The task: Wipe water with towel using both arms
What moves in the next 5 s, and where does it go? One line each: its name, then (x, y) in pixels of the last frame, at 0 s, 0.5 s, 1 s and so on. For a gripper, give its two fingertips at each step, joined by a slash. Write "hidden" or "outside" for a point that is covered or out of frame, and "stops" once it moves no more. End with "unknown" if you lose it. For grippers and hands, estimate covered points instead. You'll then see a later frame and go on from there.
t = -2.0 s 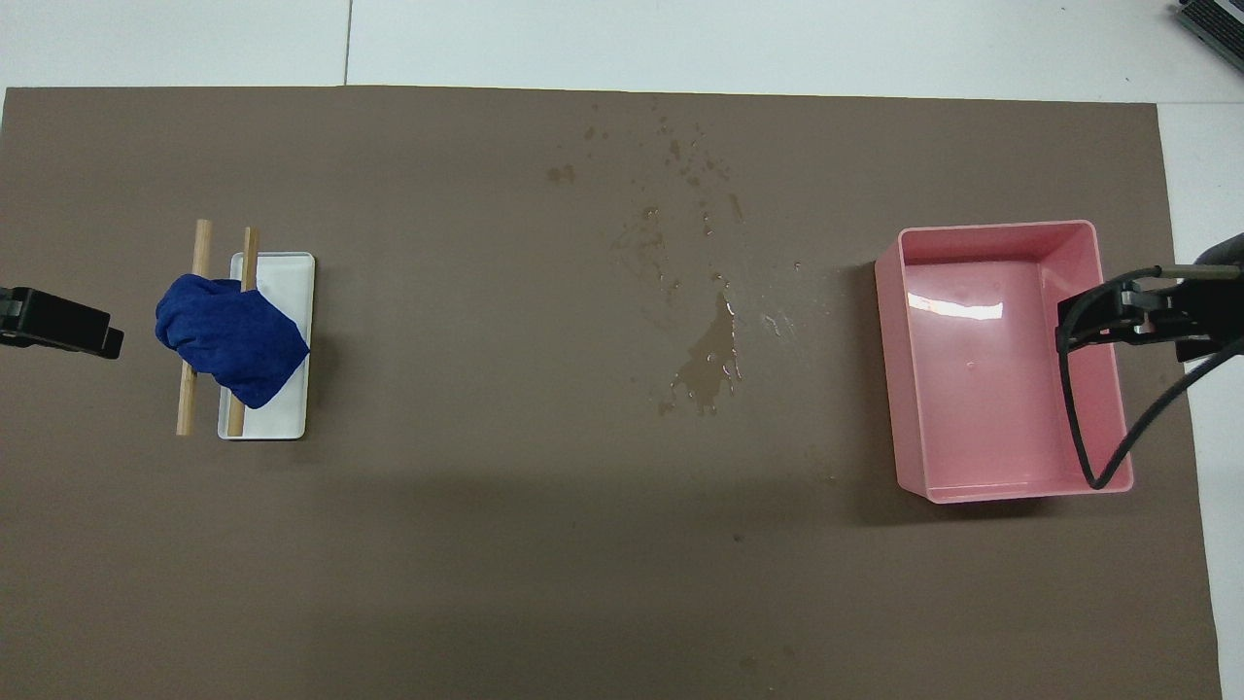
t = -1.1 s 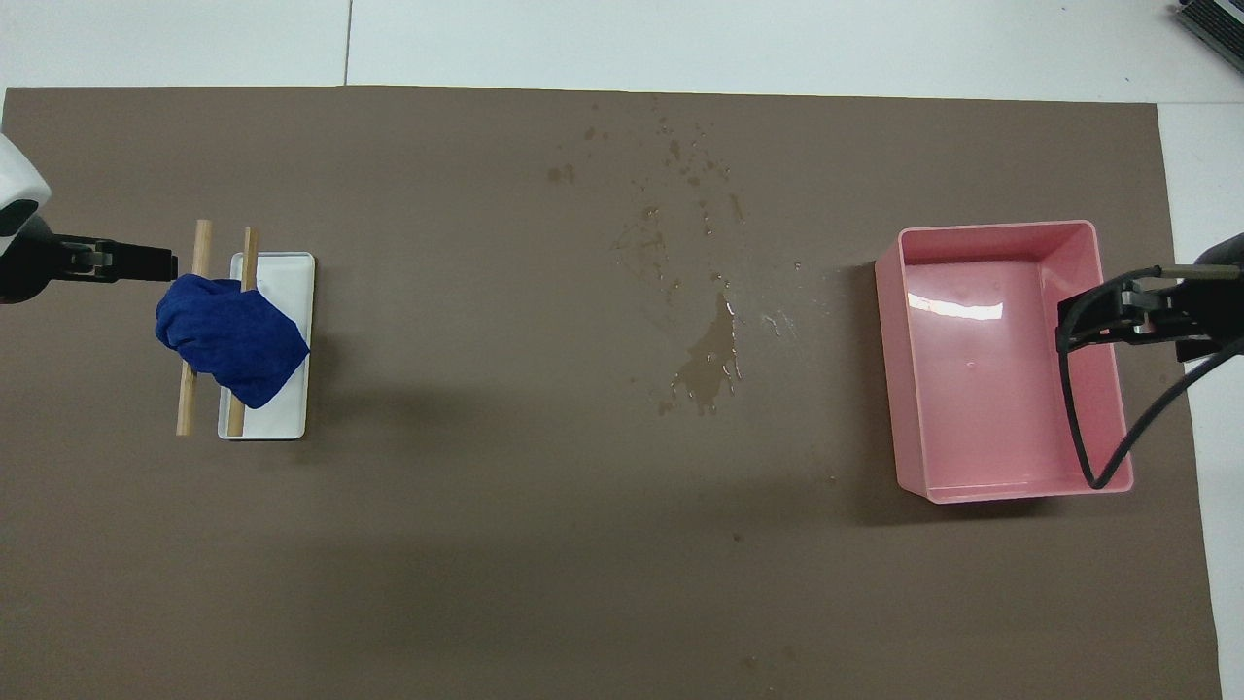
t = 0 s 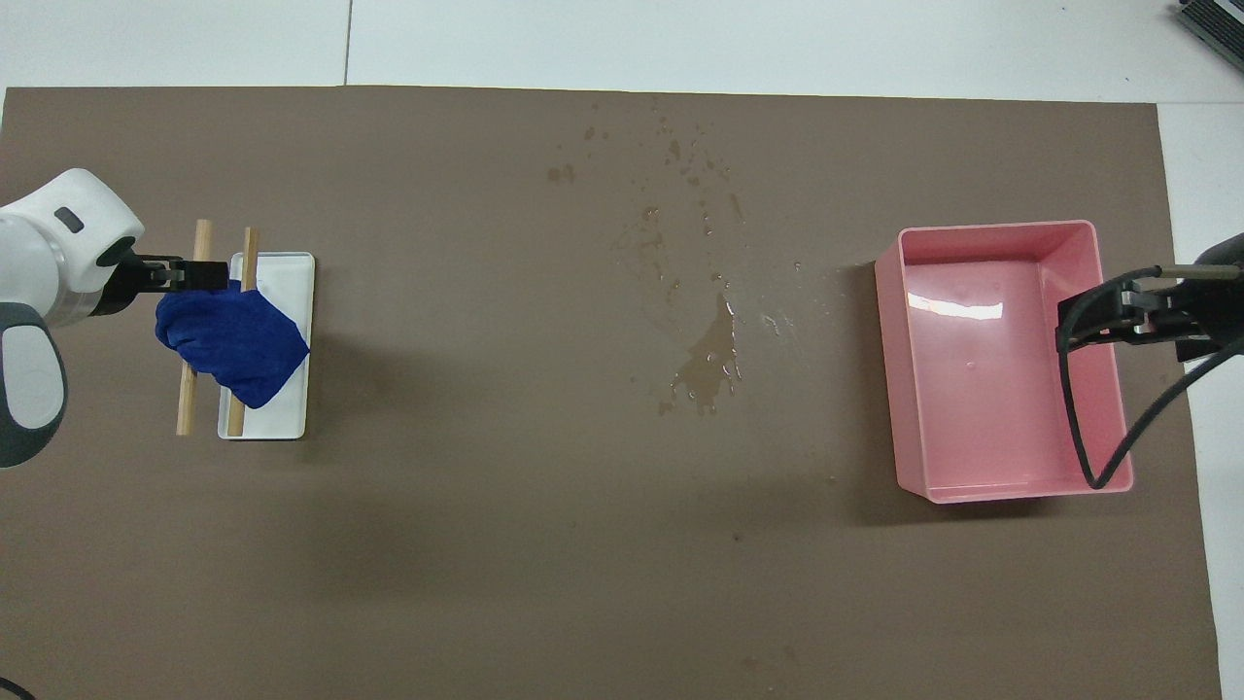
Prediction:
blue towel: (231, 338) (231, 338) (233, 331) (219, 336) (350, 356) (504, 362) (581, 329) (632, 323) (650, 330) stops
robot's left gripper: (218, 273)/(135, 271) (229, 296)/(159, 294) (190, 289)/(179, 289) (176, 296)/(167, 296) (294, 322)/(286, 327) (470, 347)/(467, 357) (523, 312)/(523, 323) (611, 307)/(613, 319) (621, 309)/(623, 320) (617, 305)/(619, 317) (563, 238)/(578, 337)
robot's right gripper: (1177, 349)/(1063, 341) (1177, 349)/(1063, 341) (1177, 352)/(1063, 344) (1193, 353)/(1077, 345) (1167, 359)/(1058, 341) (1012, 373)/(926, 310) (794, 369)/(746, 275) (690, 371)/(657, 269) (657, 366)/(641, 285) (653, 334)/(649, 301) (657, 328)/(654, 303)

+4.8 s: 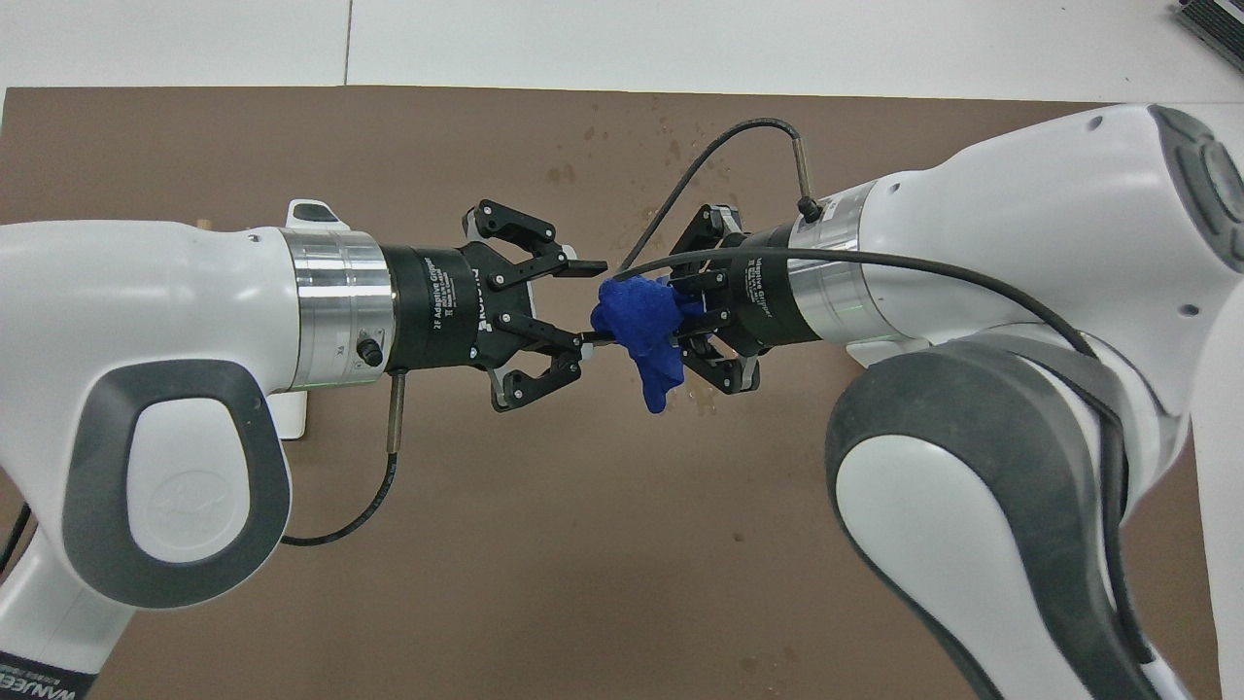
blue towel: (645, 332) (657, 324) (680, 315) (761, 307) (903, 310) (957, 316) (850, 321) (762, 324) (711, 367) (675, 383) (708, 350)
robot's left gripper: (599, 271)/(611, 329) (512, 212)/(519, 326) (385, 201)/(344, 293) (289, 290)/(191, 312) (187, 329)/(76, 326) (161, 336)/(50, 333) stops
robot's right gripper: (653, 330)/(650, 306) (660, 325)/(657, 301) (688, 310)/(686, 286) (768, 305)/(762, 283) (920, 317)/(905, 302) (1011, 345)/(995, 337) (812, 338)/(794, 332) (767, 335)/(753, 328) (706, 382)/(691, 375) (655, 409)/(641, 402) (696, 368)/(682, 362)

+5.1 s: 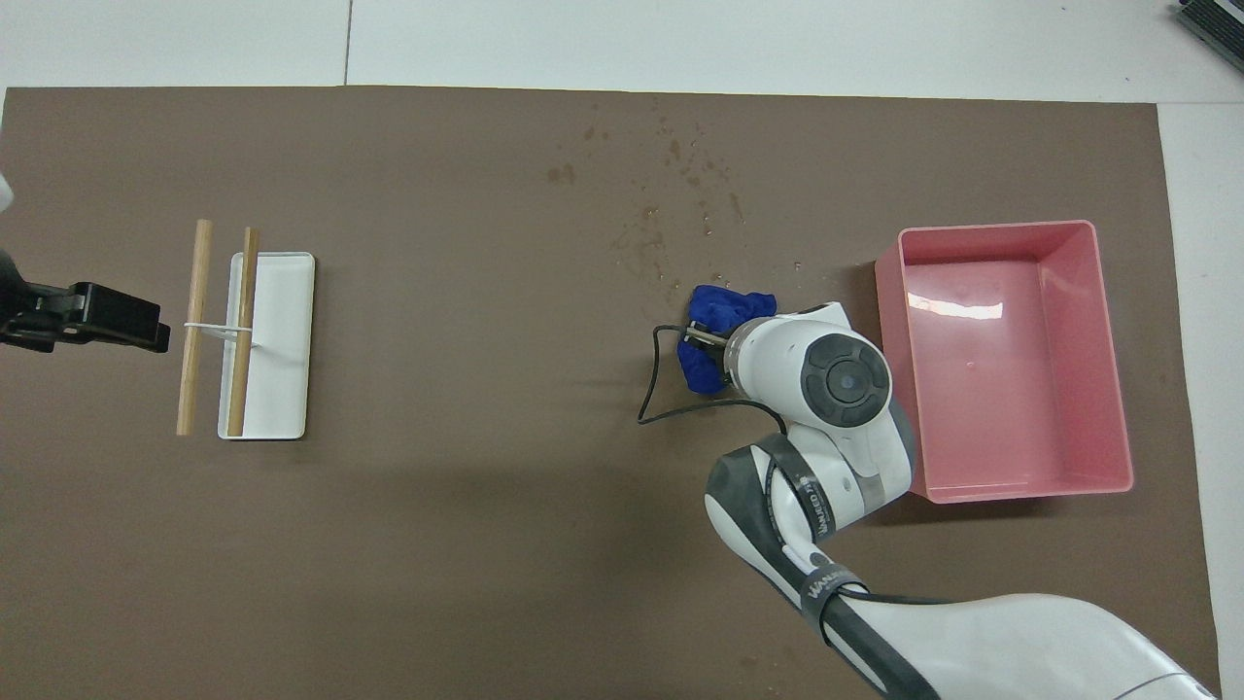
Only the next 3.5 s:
blue towel: (725, 336) (765, 317) (944, 335) (985, 376) (969, 408) stops
robot's right gripper: (721, 349)/(708, 343) (770, 326)/(754, 318) (980, 338)/(960, 333) (1009, 380)/(989, 380) (1061, 375)/(983, 375) (1113, 335)/(1014, 323) (1146, 322)/(1036, 310) unknown

